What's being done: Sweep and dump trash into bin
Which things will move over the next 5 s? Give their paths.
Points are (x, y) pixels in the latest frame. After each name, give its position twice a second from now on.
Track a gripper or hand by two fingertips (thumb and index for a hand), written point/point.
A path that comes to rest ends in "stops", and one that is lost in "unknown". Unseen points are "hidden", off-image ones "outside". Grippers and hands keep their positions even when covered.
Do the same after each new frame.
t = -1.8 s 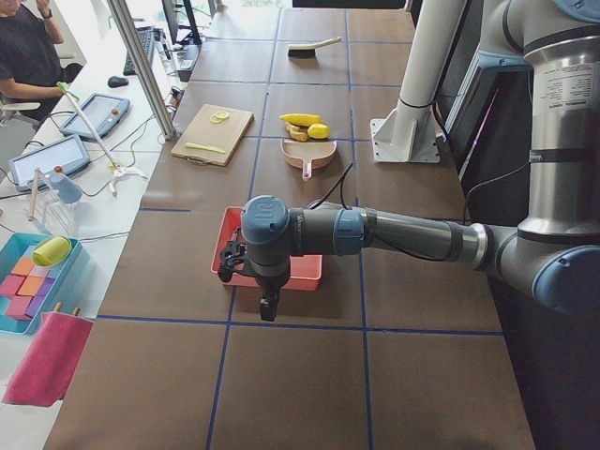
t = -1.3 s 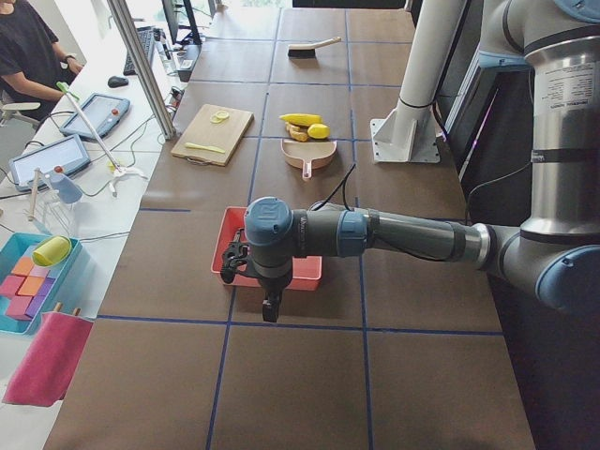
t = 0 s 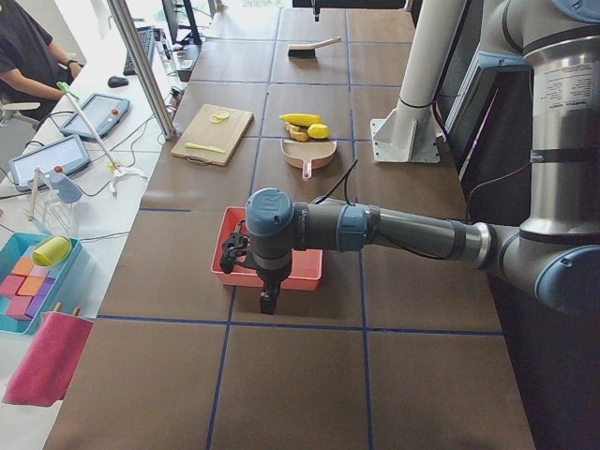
hand brush with black bristles: (309, 49) (309, 49) (309, 49) (309, 49) (309, 51) (309, 53) (308, 57) (307, 69) (306, 79) stops
hand on the left: outside outside outside outside outside outside (101, 30)/(106, 31) (121, 28)/(127, 28) (137, 27)/(144, 25) (137, 27)/(145, 25) (136, 24)/(144, 20)
robot's left gripper: (272, 308)/(280, 275) (269, 306)/(279, 273) (268, 304)/(278, 272) (263, 295)/(276, 264) (254, 243)/(275, 221) (268, 182)/(291, 167) (290, 157)/(313, 147) (290, 160)/(314, 154) (291, 167)/(314, 165) (298, 169)/(320, 170) (301, 172)/(321, 173)
robot's right gripper: (318, 22)/(316, 16) (322, 36)/(321, 29) (324, 46)/(324, 38) (327, 52)/(326, 44) (328, 50)/(327, 47) (327, 49)/(326, 47) (328, 57)/(326, 55) (326, 72)/(325, 70) (327, 82)/(326, 79) stops

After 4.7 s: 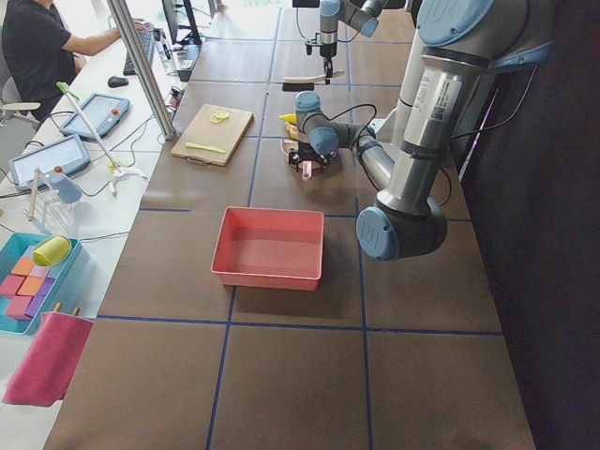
beige dustpan: (308, 155) (310, 155) (310, 155) (308, 154) (306, 153) (304, 153) (303, 152) (300, 152) (298, 151) stops
hand brush with black bristles: (307, 82) (307, 82) (308, 82) (309, 84) (312, 87) (315, 92) (318, 97) (319, 99) (319, 101) (319, 104) (318, 108)
hand on the left: (137, 27)/(145, 25) (135, 22)/(143, 15) (134, 19)/(142, 10) (134, 21)/(142, 16) (127, 24)/(134, 23) (107, 32)/(113, 33) (88, 39)/(92, 42) outside outside outside outside
robot's left gripper: (300, 171)/(321, 171) (304, 174)/(319, 175) (307, 176)/(315, 177) (304, 176)/(313, 177) (299, 176)/(308, 176) (299, 175)/(307, 176) (298, 174)/(307, 175) (295, 173)/(303, 174) (293, 174)/(301, 175) (295, 172)/(303, 173) (299, 170)/(307, 170)
robot's right gripper: (328, 83)/(327, 81) (328, 83)/(327, 81) (328, 84)/(327, 81) (329, 85)/(328, 82) (332, 89)/(331, 86) (336, 95)/(335, 92) (338, 99)/(338, 96) (339, 100)/(338, 97) (338, 104)/(337, 101) (337, 106)/(337, 104) (338, 110)/(338, 107)

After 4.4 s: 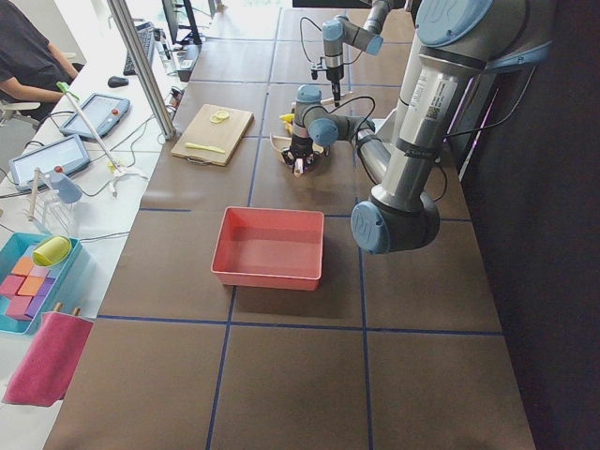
beige dustpan: (297, 149) (299, 147) (301, 145) (301, 143) (302, 142) (302, 142) (302, 141) (296, 136) (283, 136) (262, 145) (248, 185)
hand brush with black bristles: (319, 104) (318, 107) (317, 111) (317, 113) (316, 115) (315, 116) (313, 109) (310, 85) (306, 62) (302, 40) (301, 28)
yellow toy corn cob: (301, 119) (301, 120) (301, 121) (301, 123) (302, 126) (302, 129) (302, 130) (296, 126) (281, 126) (259, 135) (244, 174)
tan toy ginger root: (296, 132) (294, 131) (292, 131) (291, 131) (290, 132) (289, 133) (288, 133) (282, 129) (268, 129) (245, 137) (230, 176)
robot's left gripper: (294, 172)/(302, 173) (299, 170)/(307, 171) (302, 167)/(310, 167) (304, 165)/(312, 165) (303, 164)/(310, 164) (304, 164)/(312, 164) (304, 164)/(312, 164) (302, 160)/(310, 160) (292, 152)/(300, 151) (274, 169)/(283, 167) (261, 219)/(271, 217)
robot's right gripper: (337, 106)/(337, 103) (338, 110)/(338, 107) (340, 112)/(339, 109) (341, 116)/(341, 113) (340, 120)/(339, 118) (340, 121)/(339, 118) (340, 111)/(340, 109) (336, 90)/(337, 88) (329, 64)/(329, 62) (322, 44)/(322, 41) (322, 28)/(321, 26)

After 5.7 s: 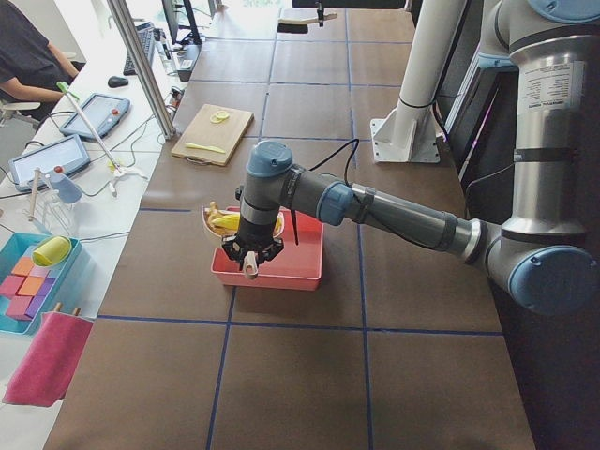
beige dustpan: (243, 233) (246, 245) (250, 257) (257, 250) (268, 221) (280, 192) (293, 162) (301, 144) (302, 149) stops
yellow toy corn cob: (233, 222) (260, 233) (287, 245) (301, 249) stops
yellow toy potato: (269, 225) hidden hidden hidden (256, 260) stops
tan toy ginger root: (220, 220) (235, 225) (250, 229) (257, 232) stops
robot's left gripper: (241, 269)/(254, 269) (223, 267)/(235, 272) (215, 266)/(226, 272) (216, 263)/(227, 270) (236, 226)/(247, 229) (260, 182)/(270, 183) (293, 169)/(302, 169) (298, 165)/(306, 165) stops

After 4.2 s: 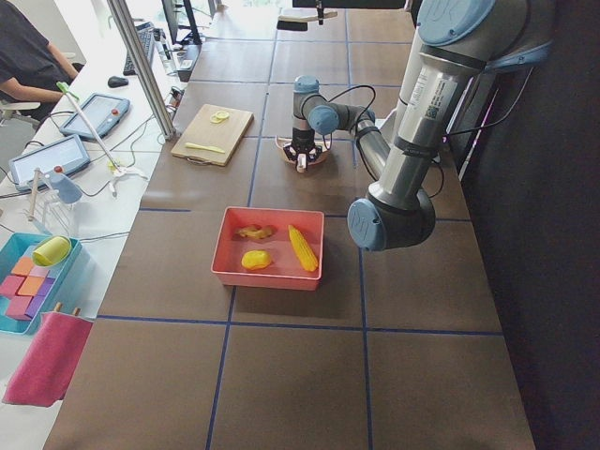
hand brush with black bristles: (302, 22) (303, 22) (304, 22) (305, 24) (308, 28) (306, 34) (304, 39) (305, 44) (306, 48) stops
robot's left gripper: (298, 169)/(306, 169) (299, 170)/(307, 171) (291, 164)/(309, 166) (266, 171)/(291, 172) (235, 206)/(262, 198) (231, 222)/(256, 208) (233, 226)/(255, 208) stops
robot's right gripper: (322, 24)/(322, 22) (322, 24)/(322, 22) (322, 24)/(322, 22) (326, 23)/(326, 21) (328, 29)/(327, 26) (324, 34)/(324, 31) (322, 41)/(322, 39) (323, 48)/(323, 45) (324, 49)/(324, 47) (325, 50)/(324, 47) (323, 49)/(322, 40)

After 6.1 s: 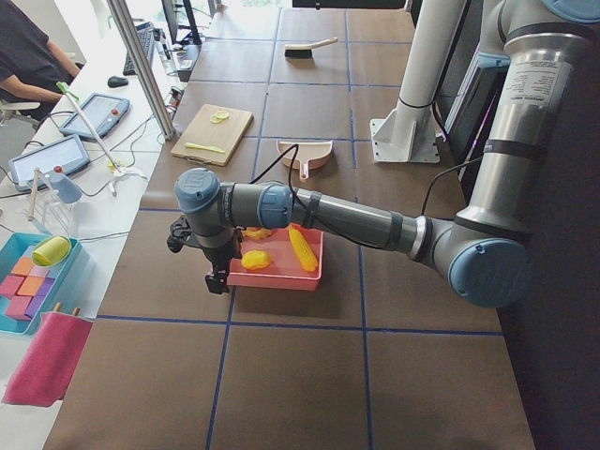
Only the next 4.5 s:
robot's left gripper: (228, 292)/(240, 262) (256, 336)/(266, 302) (272, 330)/(280, 296) (281, 310)/(286, 277) (281, 317)/(287, 284) (276, 322)/(284, 289) stops

